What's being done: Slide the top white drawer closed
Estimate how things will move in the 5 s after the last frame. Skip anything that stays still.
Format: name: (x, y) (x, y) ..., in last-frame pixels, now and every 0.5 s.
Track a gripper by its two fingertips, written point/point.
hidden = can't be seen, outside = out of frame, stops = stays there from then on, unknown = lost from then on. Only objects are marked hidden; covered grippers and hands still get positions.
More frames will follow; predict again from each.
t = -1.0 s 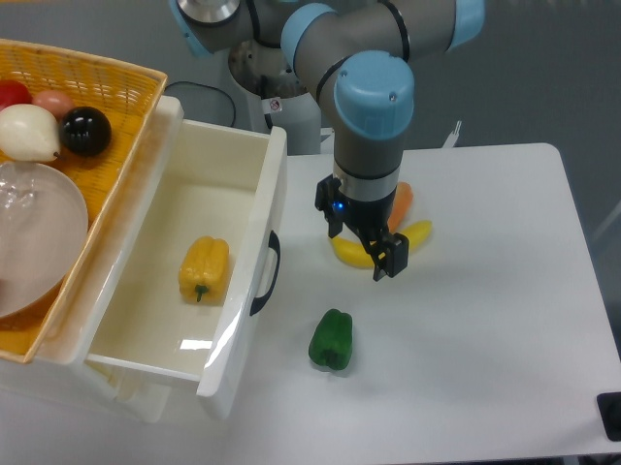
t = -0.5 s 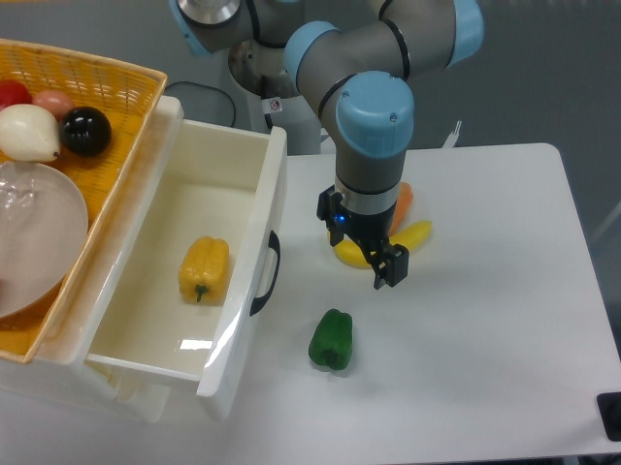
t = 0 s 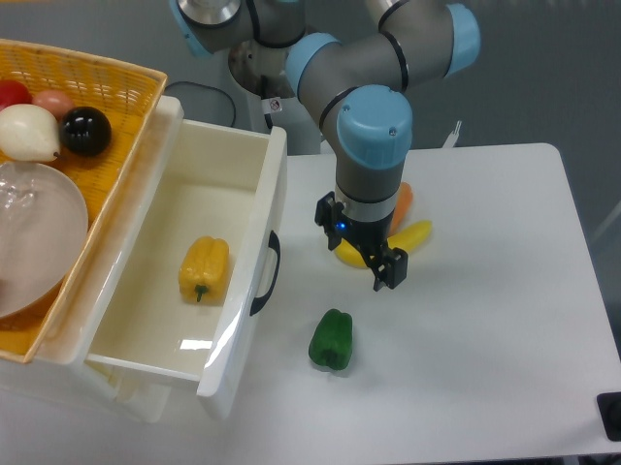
white drawer with black handle: (188, 262) (188, 262) (188, 262) (188, 262) (188, 262) (188, 262) (175, 262) (154, 259) (133, 254) (115, 250) (104, 248)
yellow bell pepper: (204, 268) (204, 268) (204, 268) (204, 268) (204, 268) (204, 268) (193, 268) (174, 265) (152, 261) (135, 258) hidden
gripper: (377, 283)/(336, 245) (403, 290)/(355, 260) (401, 299)/(344, 285) (388, 311)/(330, 302) (369, 316)/(312, 305) (359, 318)/(302, 306) (349, 318)/(293, 306) (323, 320)/(268, 304) (301, 315)/(247, 298) (282, 316)/(229, 297) (272, 315)/(220, 295)

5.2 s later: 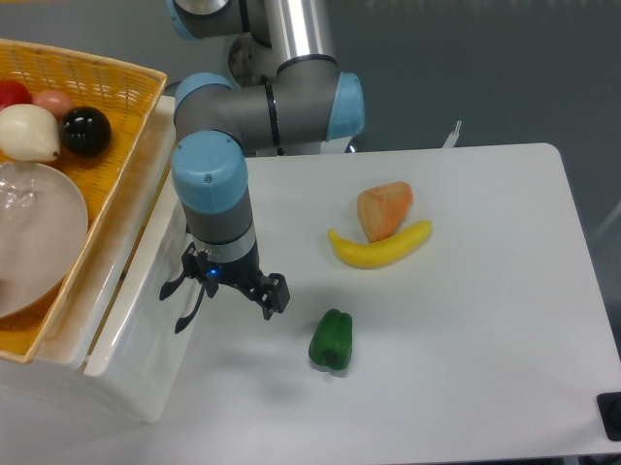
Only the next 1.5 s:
gripper: (267, 314)/(215, 293) (264, 309)/(213, 289) (259, 309)/(208, 287) (291, 310)/(237, 291)

